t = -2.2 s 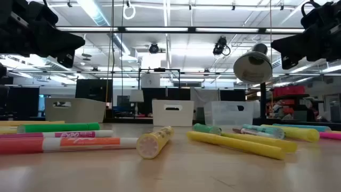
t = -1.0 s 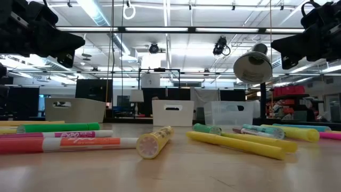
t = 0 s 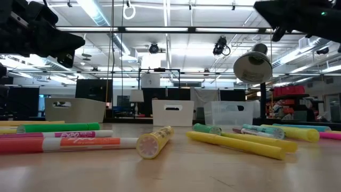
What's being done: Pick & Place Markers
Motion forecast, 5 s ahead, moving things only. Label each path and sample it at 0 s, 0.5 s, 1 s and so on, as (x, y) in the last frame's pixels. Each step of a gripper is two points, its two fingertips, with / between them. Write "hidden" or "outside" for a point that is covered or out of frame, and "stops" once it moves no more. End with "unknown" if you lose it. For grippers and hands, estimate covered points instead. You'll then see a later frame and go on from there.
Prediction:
dark red and white marker: hidden hidden hidden hidden (212, 128) (199, 110) (183, 91) (174, 80) hidden hidden hidden
robot's right gripper: (253, 6)/(252, 7) (225, 15)/(225, 17) (191, 65)/(196, 69) (201, 119)/(211, 121) (201, 129)/(208, 130) (198, 117)/(199, 117) (169, 63)/(170, 63) (169, 93)/(170, 94) (167, 105)/(168, 105) (167, 99)/(168, 100) (154, 51)/(155, 51)

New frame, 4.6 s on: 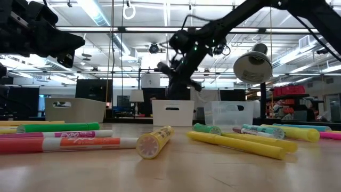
yellow highlighter: hidden hidden hidden hidden hidden hidden (86, 127) (90, 100) (89, 79) (86, 95) hidden
robot's left gripper: (84, 43)/(82, 41) (84, 43)/(82, 41) (87, 33)/(85, 31) (96, 78)/(94, 77) (86, 112)/(72, 114) (95, 126)/(80, 130) (84, 131)/(80, 132) (94, 104)/(94, 104) (93, 75)/(94, 75) (80, 98)/(82, 98) (81, 115)/(84, 115)
robot's right gripper: (166, 93)/(167, 93) (151, 43)/(152, 44) (189, 66)/(190, 65) (188, 91)/(190, 90) (188, 91)/(189, 90) (188, 94)/(189, 94) (186, 94)/(187, 93) (187, 95)/(187, 94) (185, 94)/(185, 93) (183, 92)/(184, 91) (181, 91)/(182, 90)

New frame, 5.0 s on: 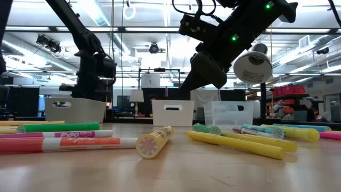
green marker: (207, 130) (207, 130) (207, 130) (207, 130) (207, 130) (207, 130) (206, 129) (200, 114) (203, 75) (220, 88) (223, 100)
slim yellow highlighter: (235, 145) (235, 145) (235, 145) (235, 145) (235, 145) (235, 145) (234, 145) (228, 146) stops
slim yellow highlighter: (259, 141) (259, 141) (259, 141) (259, 141) (259, 141) (259, 141) (256, 141) (243, 141) stops
desk lamp head: (253, 66) (253, 66) (253, 66) (253, 66) (253, 66) (253, 66) (253, 66) (253, 66) (259, 65) (269, 64) (269, 64)
robot's left gripper: (81, 115)/(84, 115) (81, 117)/(85, 118) (85, 94)/(92, 94) (105, 48)/(109, 44) (121, 45)/(123, 43) (130, 82)/(132, 80) (136, 81)/(138, 80) (138, 77)/(141, 77) (142, 71)/(145, 71) (144, 49)/(147, 49) (141, 51)/(144, 50)
robot's right gripper: (181, 91)/(182, 90) (181, 90)/(181, 90) (180, 86)/(181, 86) (203, 62)/(203, 62) (225, 66)/(226, 67) (197, 95)/(205, 103) (190, 129)/(200, 133) (179, 114)/(180, 115) (205, 70)/(207, 71) (212, 88)/(213, 88) (216, 101)/(218, 101)

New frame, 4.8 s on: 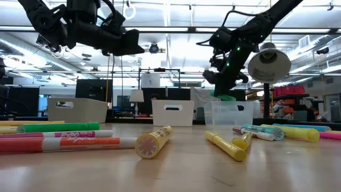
green marker: (223, 97) (223, 103) (224, 110) hidden hidden hidden hidden hidden hidden hidden hidden
white plastic bin: (173, 113) (173, 113) (173, 113) (172, 113) (172, 113) (172, 113) (158, 111) (142, 108) (134, 109) (131, 112) (131, 113)
robot's left gripper: (141, 52)/(144, 51) (143, 51)/(146, 49) (145, 50)/(148, 48) (148, 52)/(151, 49) (165, 81)/(167, 81) (159, 105)/(160, 106) (146, 108)/(146, 108) (124, 110)/(123, 110) (115, 111)/(114, 111) (118, 108)/(116, 108) (131, 76)/(133, 73)
robot's right gripper: (215, 96)/(216, 95) (215, 109)/(217, 109) (209, 114)/(214, 115) (197, 81)/(204, 83) (209, 55)/(209, 60) (215, 56)/(213, 63) (214, 56)/(213, 62) (213, 54)/(211, 61) (210, 51)/(209, 58) (206, 58)/(207, 62) (209, 93)/(209, 92)

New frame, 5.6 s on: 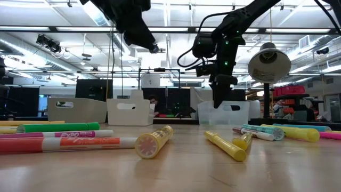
slim yellow highlighter: hidden hidden hidden hidden hidden hidden hidden hidden hidden (33, 110) (70, 70)
clear plastic bin: (224, 114) (212, 113) (200, 112) (188, 111) stops
robot's left gripper: (153, 49)/(153, 41) (153, 47)/(153, 40) (152, 48)/(153, 40) (152, 47)/(153, 39) (141, 33)/(142, 23) (77, 24)/(72, 5) outside outside outside outside (52, 65)/(55, 66)
robot's right gripper: (216, 107)/(215, 106) (203, 98)/(203, 98) (180, 100)/(180, 100) (172, 100)/(173, 100) (168, 68)/(171, 70) (191, 30)/(188, 37) (200, 28)/(196, 38) (197, 21)/(193, 32) (202, 14)/(197, 27) (199, 19)/(196, 30) (199, 18)/(196, 29)

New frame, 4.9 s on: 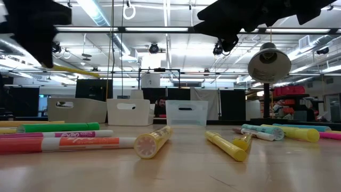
magenta Expo marker: (55, 135) (55, 135) (55, 135) (55, 135) (55, 135) (55, 135) (55, 135) (55, 135) (61, 135) (75, 133) (118, 80)
robot's left gripper: (48, 66)/(51, 66) (76, 81)/(79, 81) (79, 101)/(80, 101) (92, 80)/(93, 80) (126, 62)/(127, 62) (132, 75)/(132, 75) (99, 103)/(96, 97) (94, 114)/(88, 108) (88, 137)/(84, 140) (102, 135)/(102, 136) (134, 71)/(135, 71)
robot's right gripper: (199, 18)/(196, 29) (196, 21)/(193, 31) (196, 21)/(194, 31) (195, 25)/(193, 35) (202, 50)/(199, 56) (209, 67)/(205, 75) (204, 59)/(199, 69) (203, 57)/(199, 68) (204, 58)/(198, 67) (204, 58)/(198, 67) (202, 55)/(197, 65)

